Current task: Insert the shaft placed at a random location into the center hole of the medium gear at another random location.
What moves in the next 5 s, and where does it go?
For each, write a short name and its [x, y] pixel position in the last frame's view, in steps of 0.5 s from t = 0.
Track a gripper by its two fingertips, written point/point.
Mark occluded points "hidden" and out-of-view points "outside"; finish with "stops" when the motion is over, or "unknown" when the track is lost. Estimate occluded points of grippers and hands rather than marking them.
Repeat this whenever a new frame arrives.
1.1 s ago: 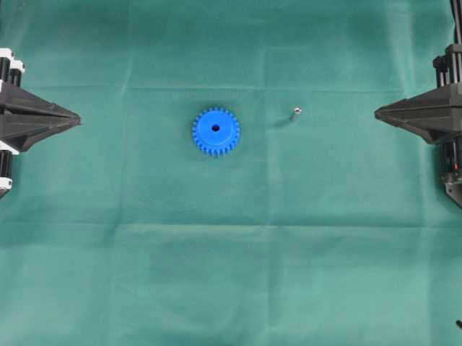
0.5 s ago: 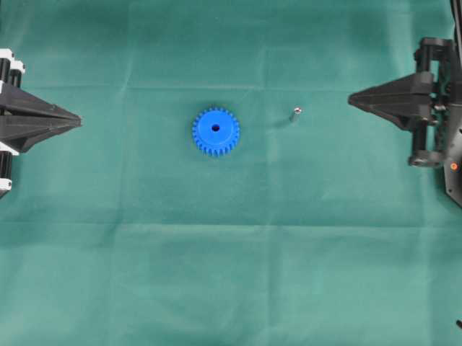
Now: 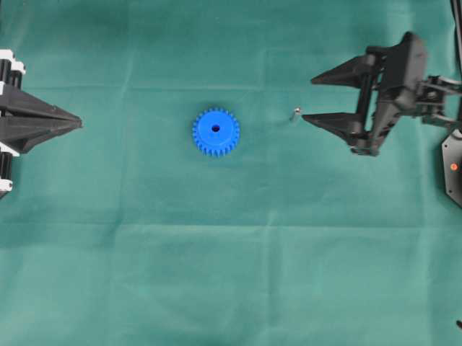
small metal shaft: [296, 115] [296, 115] [296, 114] [295, 112] [294, 107] [294, 103] [264, 107] [226, 113] [216, 117] [215, 119] [214, 121]
robot's right gripper: [299, 117]/[308, 78] [287, 122]/[297, 87] [288, 119]/[294, 93] [290, 111]/[291, 105] [289, 102]/[291, 96] [289, 97]/[291, 91] [265, 103]/[266, 97] [215, 108]/[216, 102] [205, 111]/[207, 105] [205, 115]/[206, 109] [204, 115]/[205, 108]

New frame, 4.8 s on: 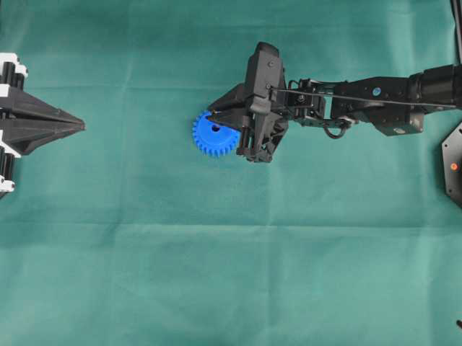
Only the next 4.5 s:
robot's right gripper: [204, 115]/[205, 109] [203, 111]/[204, 104] [204, 117]/[205, 110] [203, 117]/[204, 110] [202, 113]/[203, 107] [203, 118]/[204, 112] [205, 124]/[206, 118] [206, 127]/[207, 121] [202, 141]/[208, 103] [217, 131]/[223, 96]

